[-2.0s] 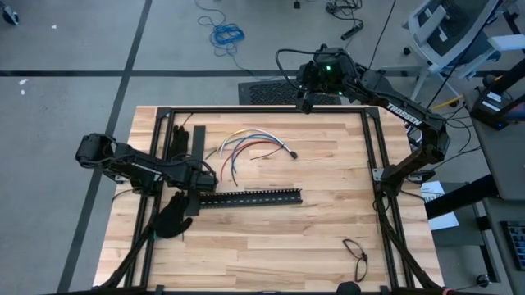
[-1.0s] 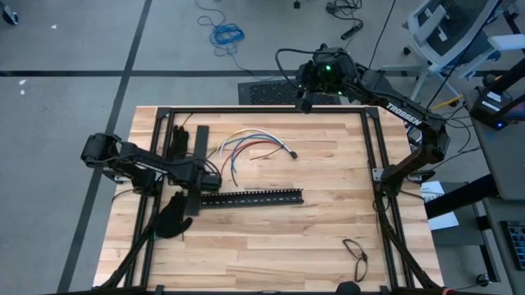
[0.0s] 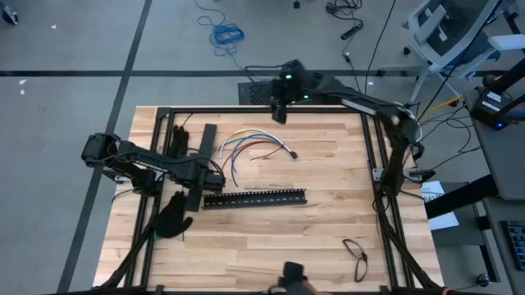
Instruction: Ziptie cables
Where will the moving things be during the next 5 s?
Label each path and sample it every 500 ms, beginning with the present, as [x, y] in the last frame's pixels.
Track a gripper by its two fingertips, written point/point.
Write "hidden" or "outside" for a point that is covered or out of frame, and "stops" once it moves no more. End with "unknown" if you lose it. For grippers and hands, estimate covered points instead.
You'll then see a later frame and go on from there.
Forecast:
long flat black duct cover: [201, 168] [212, 170] [221, 170] [230, 170] [232, 170] [231, 170] [231, 170] [231, 170] [232, 169] stops
robot's left gripper: [193, 173]/[206, 174] [203, 173]/[215, 178] [214, 169]/[223, 179] [215, 170]/[221, 182] [217, 169]/[222, 182] [221, 167]/[226, 180] [221, 167]/[227, 180] [221, 166]/[227, 179] [221, 165]/[227, 178] [221, 165]/[226, 177] [214, 161]/[219, 174]
robot's right gripper: [265, 107]/[268, 96] [260, 110]/[262, 101] [269, 126]/[270, 117] [266, 149]/[265, 133] [261, 168]/[259, 149] [259, 168]/[257, 149] [257, 169]/[255, 151] [253, 170]/[251, 151] [248, 173]/[246, 155] [247, 168]/[246, 157] [250, 165]/[249, 154]

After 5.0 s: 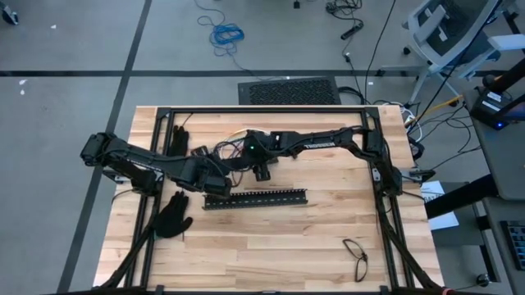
long flat black duct cover: [234, 165] [247, 161] [250, 155] [250, 150] [252, 148] [257, 155] [258, 157] [258, 157] [258, 157] [273, 142] [286, 128]
robot's left gripper: [214, 161]/[219, 174] [204, 152]/[210, 166] [217, 153]/[220, 167] [229, 171]/[231, 184] [199, 171]/[204, 184] [190, 155]/[198, 167] [191, 155]/[198, 167] [191, 155]/[198, 167] [191, 156]/[198, 169] [191, 156]/[198, 169] [191, 151]/[199, 163]
robot's right gripper: [250, 165]/[249, 154] [263, 161]/[262, 149] [262, 161]/[262, 149] [256, 155]/[257, 143] [272, 148]/[273, 137] [270, 146]/[272, 138] [295, 161]/[298, 153] [293, 171]/[296, 166] [292, 169]/[292, 169] [314, 154]/[314, 154] [316, 122]/[316, 122]

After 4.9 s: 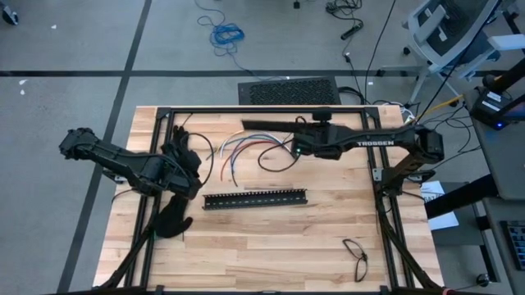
long flat black duct cover: [287, 127] [282, 131] [281, 130] [281, 129] [281, 129] [281, 129] [281, 129] [281, 129] [280, 128] [280, 128] [272, 130]
robot's right gripper: [319, 123]/[319, 123] [304, 144]/[304, 144] [307, 158]/[307, 158] [324, 145]/[327, 142] [322, 134]/[331, 134] [323, 136]/[330, 142] [326, 136]/[331, 144] [320, 139]/[326, 146] [319, 136]/[324, 143] [325, 133]/[327, 139] [312, 140]/[315, 146]

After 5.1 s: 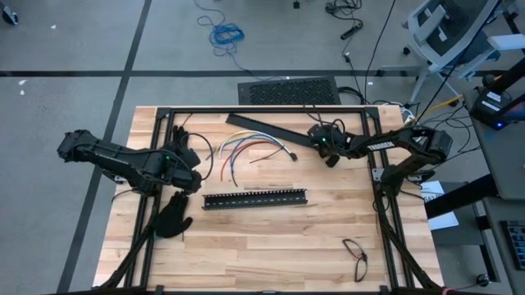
long flat black duct cover: [270, 131] [268, 131] [268, 131] [269, 132] [272, 135] [276, 145] [277, 149] [275, 151] [274, 150] stops
multicolored wire bundle: [249, 149] [248, 149] [248, 149] [247, 150] [246, 153] [242, 166] stops
thin black zip tie: [266, 157] [263, 159] [263, 159] [263, 159] [260, 163] [250, 180] stops
robot's left gripper: [187, 158]/[195, 170] [185, 157]/[193, 169] [185, 158]/[193, 170] [186, 158]/[193, 170] [188, 159]/[196, 170] [198, 134]/[207, 146] [229, 119]/[235, 131] [243, 130]/[243, 142] [249, 133]/[247, 143] [242, 144]/[241, 149] [239, 141]/[239, 142]
robot's right gripper: [309, 143]/[313, 148] [310, 153]/[316, 152] [303, 137]/[309, 133] [302, 142]/[306, 137] [306, 149]/[306, 149] [311, 146]/[311, 146] [313, 149]/[313, 149] [310, 153]/[310, 153] [309, 152]/[309, 152] [306, 143]/[306, 143] [305, 136]/[305, 136]

